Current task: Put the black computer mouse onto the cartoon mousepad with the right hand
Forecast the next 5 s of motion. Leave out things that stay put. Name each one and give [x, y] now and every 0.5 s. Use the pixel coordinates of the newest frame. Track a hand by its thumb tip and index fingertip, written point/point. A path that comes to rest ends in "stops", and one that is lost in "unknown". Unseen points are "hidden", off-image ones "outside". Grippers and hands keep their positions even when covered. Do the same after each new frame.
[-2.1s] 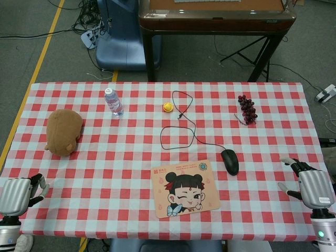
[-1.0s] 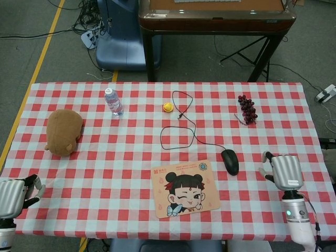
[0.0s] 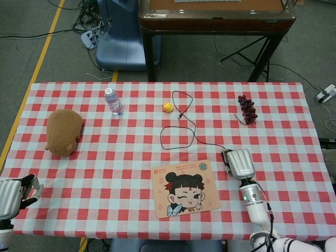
black computer mouse: [230, 162] [230, 162] [233, 161] [234, 160] [235, 160] [238, 157] [241, 153] stops
right hand: [227, 169]/[225, 161] [225, 168]/[225, 159] [232, 166]/[233, 158] [235, 166]/[237, 158] [234, 167]/[235, 159] [238, 164]/[240, 156] [246, 160]/[246, 146] [254, 165]/[252, 144] [250, 165]/[251, 145] [243, 163]/[247, 144] [240, 161]/[245, 144]

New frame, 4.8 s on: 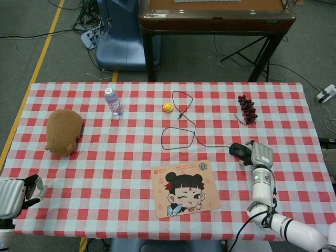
black computer mouse: [242, 152] [241, 151] [241, 151] [238, 153] [229, 160] [215, 165] [204, 170] [198, 174] [194, 179] stops
right hand: [240, 162]/[246, 144] [239, 160]/[245, 144] [239, 159]/[244, 145] [236, 161]/[240, 146] [228, 168]/[232, 153] [215, 174]/[217, 157] [205, 179]/[205, 162] [199, 183]/[197, 165] [196, 186]/[194, 169] [204, 189]/[195, 162] [207, 187]/[199, 165]

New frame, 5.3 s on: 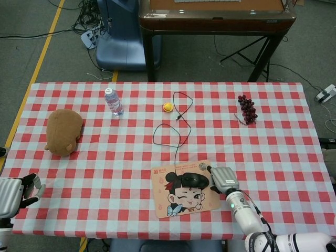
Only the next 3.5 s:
black computer mouse: [195, 181] [195, 181] [195, 182] [191, 186] [186, 191] [181, 195] [177, 197] [176, 197]
right hand: [209, 186]/[201, 167] [208, 188]/[201, 171] [209, 190]/[201, 175] [207, 197]/[199, 181] [202, 203]/[194, 188] [198, 206]/[189, 194] [197, 207]/[186, 197] [218, 196]/[208, 179]

